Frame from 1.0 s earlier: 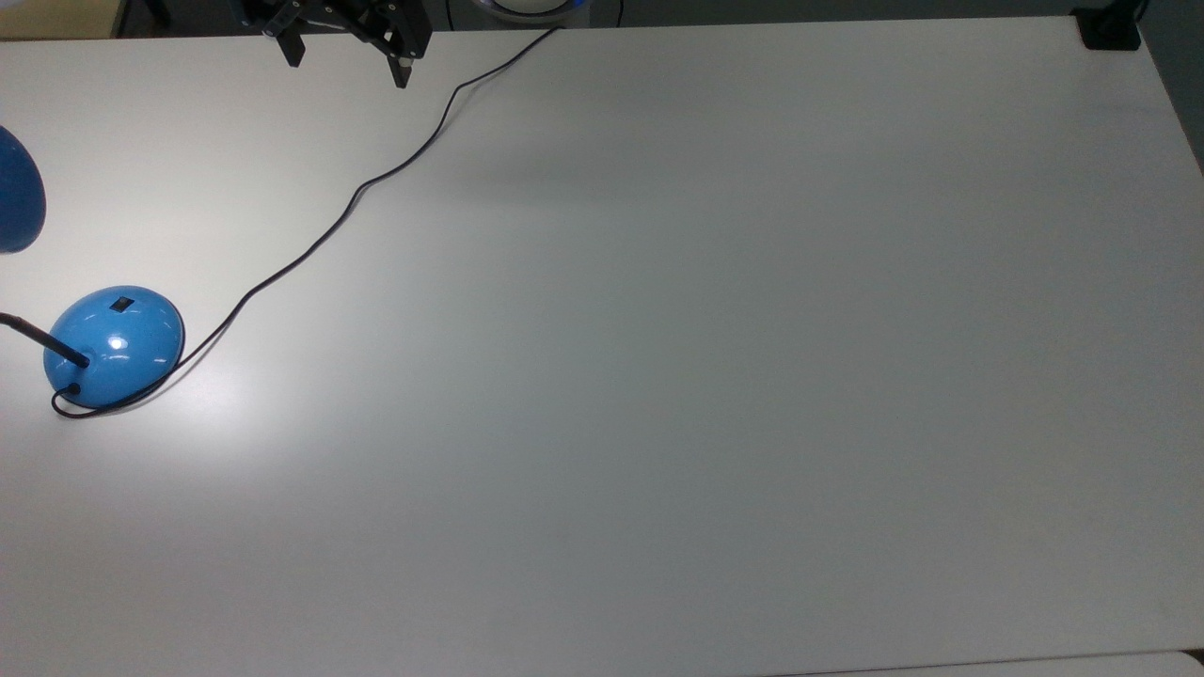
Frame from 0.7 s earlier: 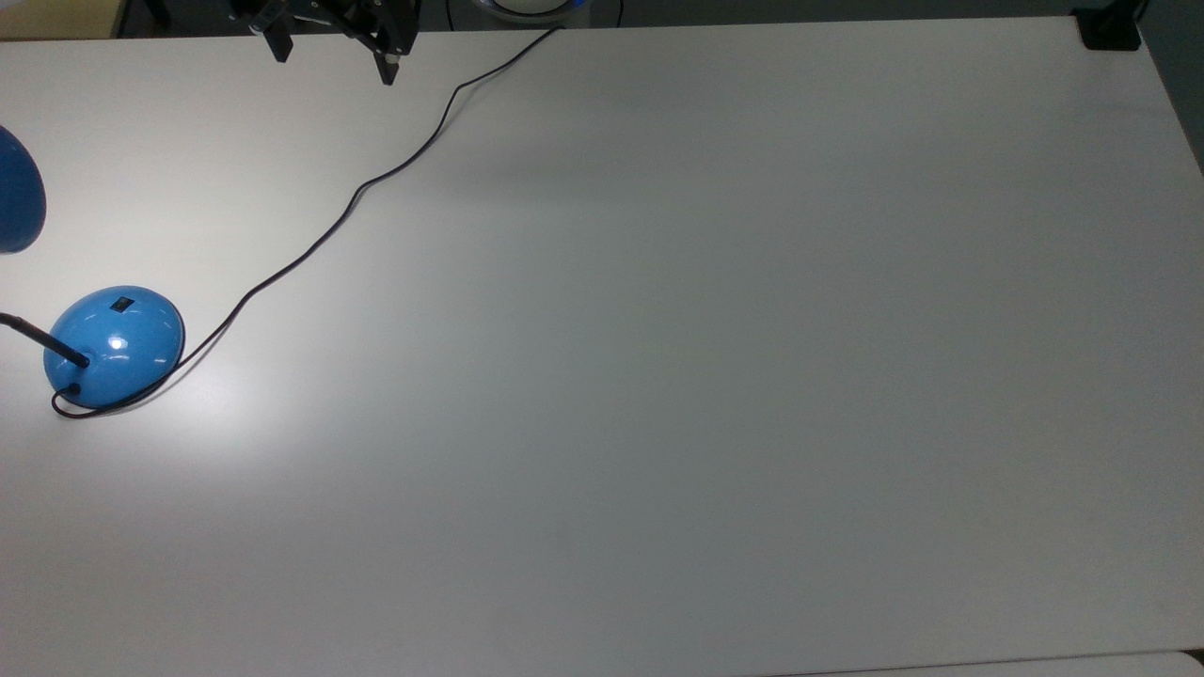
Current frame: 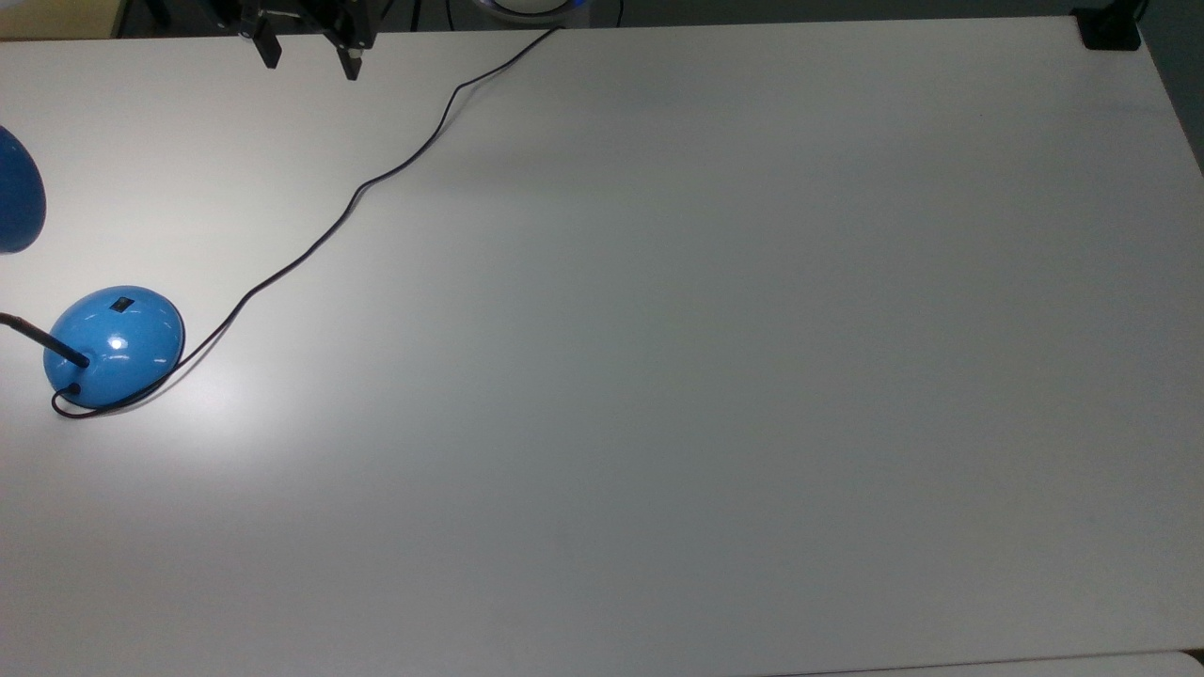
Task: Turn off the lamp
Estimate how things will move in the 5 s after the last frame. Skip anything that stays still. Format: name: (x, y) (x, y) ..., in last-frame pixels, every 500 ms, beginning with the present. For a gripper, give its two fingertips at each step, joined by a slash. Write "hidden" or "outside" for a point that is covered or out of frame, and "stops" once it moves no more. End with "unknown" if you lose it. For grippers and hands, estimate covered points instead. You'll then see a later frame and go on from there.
blue desk lamp: (100, 329) (100, 329) (100, 329) (88, 325) (73, 316) stops
gripper: (274, 61)/(350, 72) (223, 186)/(224, 186) (152, 244)/(153, 244) (127, 278)/(127, 279) (130, 279)/(130, 279) (109, 229)/(109, 229) (75, 209)/(75, 209) (40, 245)/(41, 245) (37, 264)/(37, 264) (39, 275)/(39, 275) (41, 276)/(41, 276)

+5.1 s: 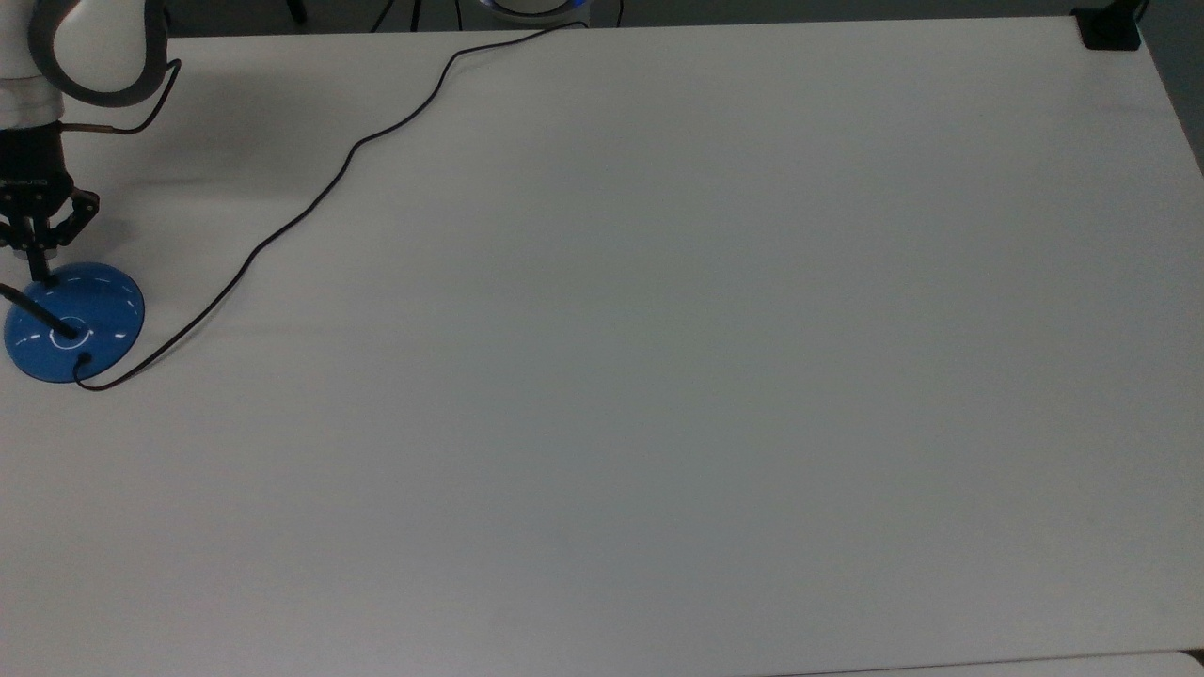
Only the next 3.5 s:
gripper: (41, 276)/(42, 276) (80, 266)/(81, 266) (194, 269)/(195, 269) (299, 272)/(299, 273) (355, 252)/(355, 252) (400, 207)/(401, 207) (385, 141)/(390, 142) (330, 85)/(406, 103)

